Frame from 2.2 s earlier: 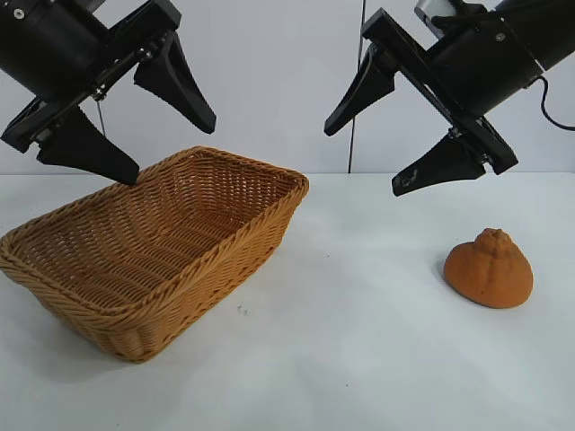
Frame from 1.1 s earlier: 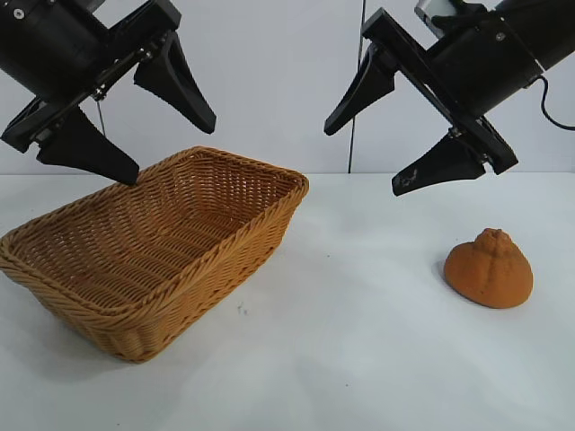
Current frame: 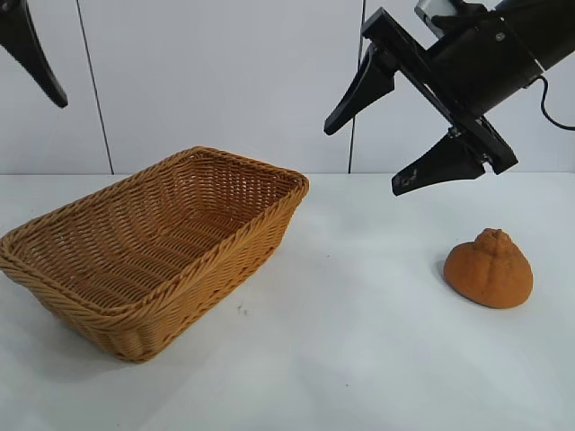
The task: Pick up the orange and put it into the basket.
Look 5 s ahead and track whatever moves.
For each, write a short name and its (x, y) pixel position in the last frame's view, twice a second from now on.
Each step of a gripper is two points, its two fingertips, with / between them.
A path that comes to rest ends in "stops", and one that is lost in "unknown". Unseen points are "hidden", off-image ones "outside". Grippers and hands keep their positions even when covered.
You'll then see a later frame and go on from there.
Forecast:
woven wicker basket: (155, 251) (155, 251) (155, 251) (155, 251) (166, 250) (185, 245) (204, 237) (222, 230) (221, 249) (221, 268) (221, 272)
left gripper: (64, 106)/(0, 154) (70, 160)/(0, 209) (87, 206)/(0, 259) (96, 264)/(11, 327) (84, 290)/(43, 334) (79, 277)/(64, 298) (93, 251)/(73, 264) (107, 226)/(80, 232) (123, 225)/(68, 238) (139, 224)/(56, 245) (71, 175)/(27, 195)

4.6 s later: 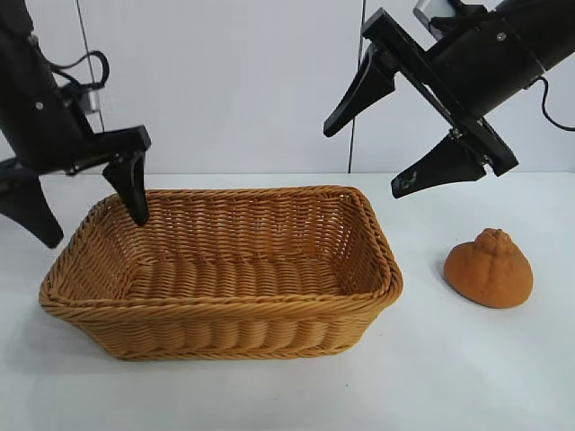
orange with knobby top: (488, 270) (488, 270) (488, 270) (488, 270) (488, 270) (488, 270) (488, 270) (488, 270) (489, 267) (492, 234) (451, 111)
left gripper: (142, 224)/(54, 246) (54, 162)/(20, 182) (1, 126)/(0, 144) outside outside outside outside outside outside outside outside
right gripper: (326, 135)/(394, 194) (326, 135)/(394, 194) (326, 134)/(394, 193) (326, 132)/(394, 192) (326, 131)/(394, 190) (368, 129)/(441, 179) (438, 128)/(519, 162) (474, 163)/(558, 186) (458, 246)/(529, 261) (485, 226)/(520, 212) (446, 104)/(490, 87)

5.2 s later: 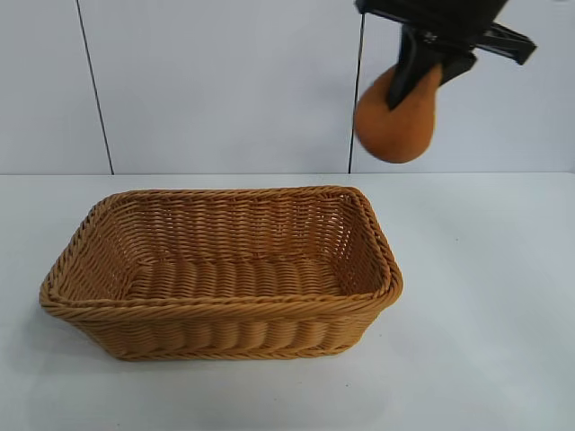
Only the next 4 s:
orange with knobby top: (396, 115) (223, 164) (222, 266) (216, 272) stops
right gripper: (391, 109)/(435, 88) (220, 159)/(258, 141) (218, 268)/(252, 248) (182, 228)/(268, 221) (213, 103)/(308, 100) (350, 85)/(433, 85) outside outside outside

